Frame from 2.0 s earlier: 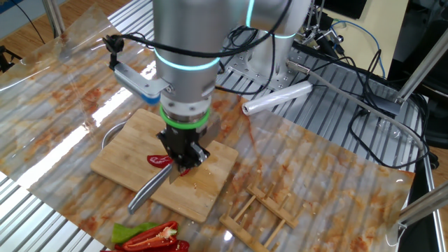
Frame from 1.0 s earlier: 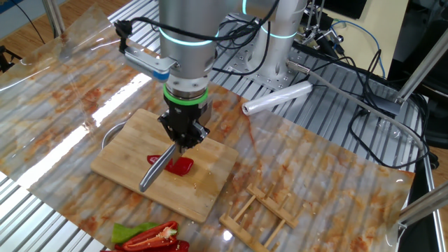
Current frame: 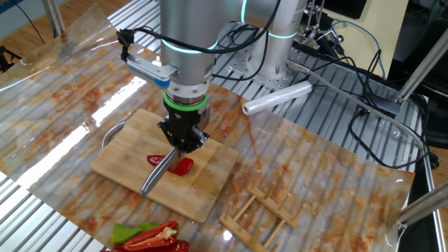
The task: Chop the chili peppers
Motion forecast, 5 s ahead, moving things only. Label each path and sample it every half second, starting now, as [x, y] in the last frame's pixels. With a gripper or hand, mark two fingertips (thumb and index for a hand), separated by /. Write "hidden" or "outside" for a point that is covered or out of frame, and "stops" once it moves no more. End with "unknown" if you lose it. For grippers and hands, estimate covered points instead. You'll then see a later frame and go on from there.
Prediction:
steel cleaver: [182, 143] [182, 147] [181, 153] [184, 155] [185, 150] [185, 154] [186, 158] stops
gripper: [182, 158]/[181, 157] [182, 160]/[181, 160] [181, 167]/[181, 167] [184, 166]/[184, 165] [186, 161]/[185, 161] [183, 168]/[182, 168] [188, 171]/[187, 170] stops

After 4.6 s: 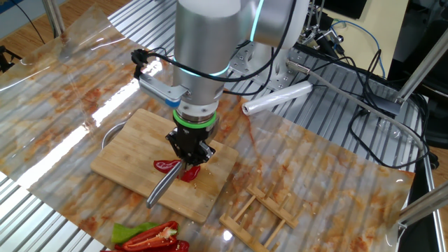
steel cleaver: [188, 157] [189, 158] [189, 158] [189, 158] [189, 158] [189, 156] [188, 166] [186, 168] [186, 160] stops
gripper: [189, 168]/[189, 168] [189, 168]/[188, 168] [189, 168]/[188, 168] [189, 167]/[189, 167] [189, 168]/[188, 168] [189, 167]/[188, 166] [187, 179]/[187, 179] [187, 176]/[186, 175] [186, 169]/[185, 168] [186, 170]/[185, 170] [186, 173]/[185, 172]

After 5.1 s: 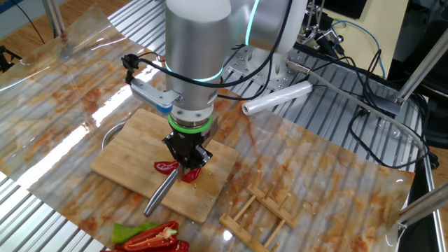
red chili pepper: [178, 171] [175, 171] [172, 171] [169, 171] [165, 172] [162, 172] [159, 172] [156, 172] [152, 173] [149, 173] [146, 173]
wooden cutting board: [165, 164] [162, 164] [160, 163] [158, 163] [156, 163] [154, 162] [151, 162] [149, 162] [147, 162] [145, 161] [143, 161]
green chili pepper: [134, 232] [133, 233] [133, 233] [132, 234] [131, 234] [130, 235] [129, 235] [128, 236] stops
gripper: [186, 172]/[186, 172] [185, 169]/[184, 169] [187, 167]/[186, 167] [187, 181]/[187, 180] [185, 182]/[185, 181] [177, 184]/[176, 183] [163, 186]/[163, 185] [145, 186]/[144, 186] [131, 185]/[131, 185] [122, 184]/[122, 183] [119, 183]/[119, 183]

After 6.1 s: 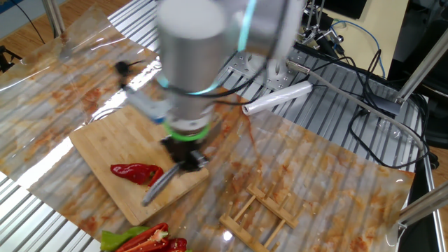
steel cleaver: [188, 157] [191, 153] [194, 149] [192, 141] [190, 134] [190, 135] [192, 124] [194, 117] [196, 115] [197, 111] [198, 108]
red chili pepper: [139, 174] [139, 174] [139, 174] [139, 174] [139, 174] [139, 174] [139, 174] [142, 174] [147, 175] [150, 176] [153, 177]
human hand: outside outside outside outside outside [141, 234]/[166, 221] [125, 227]/[143, 213] [125, 219]/[137, 202] [132, 215]/[145, 196] [135, 209]/[149, 190] [138, 204]/[153, 183]
gripper: [188, 171]/[188, 171] [202, 167]/[202, 166] [196, 161]/[195, 161] [187, 149]/[187, 149] [186, 148]/[186, 148] [187, 146]/[186, 146] [189, 135]/[188, 135] [191, 134]/[190, 133] [195, 126]/[195, 126] stops

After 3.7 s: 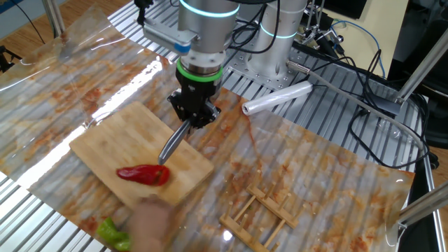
steel cleaver: [195, 117] [196, 113] [198, 110] [199, 107] [201, 104] [203, 101] [199, 104] [190, 111] [182, 118] [176, 127] [169, 136]
red chili pepper: [145, 174] [148, 175] [151, 176] [154, 177] [156, 175] [158, 173] stops
human hand: [130, 219]/[142, 200] [133, 213]/[146, 194] [136, 207]/[150, 187] [139, 202]/[153, 182] [112, 212]/[123, 193] [86, 222]/[93, 204] outside outside outside outside outside
gripper: [191, 133]/[191, 133] [196, 126]/[195, 125] [198, 124]/[197, 124] [197, 123]/[197, 123] [196, 120]/[196, 120] [200, 118]/[199, 118] [204, 113]/[203, 113] [196, 121]/[195, 121] [178, 133]/[178, 132] [164, 147]/[164, 147] [162, 152]/[162, 151]

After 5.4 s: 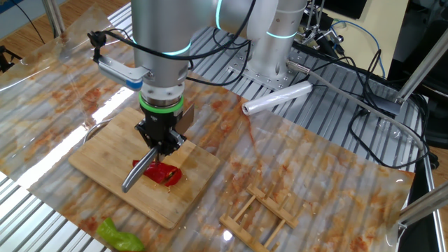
steel cleaver: [165, 143] [162, 147] [162, 148] [162, 148] [162, 148] [163, 157] [165, 163] stops
gripper: [160, 159]/[160, 159] [158, 165]/[158, 165] [158, 164]/[158, 164] [159, 165]/[159, 165] [158, 165]/[158, 165] [160, 173]/[160, 172] [162, 180]/[161, 180] stops

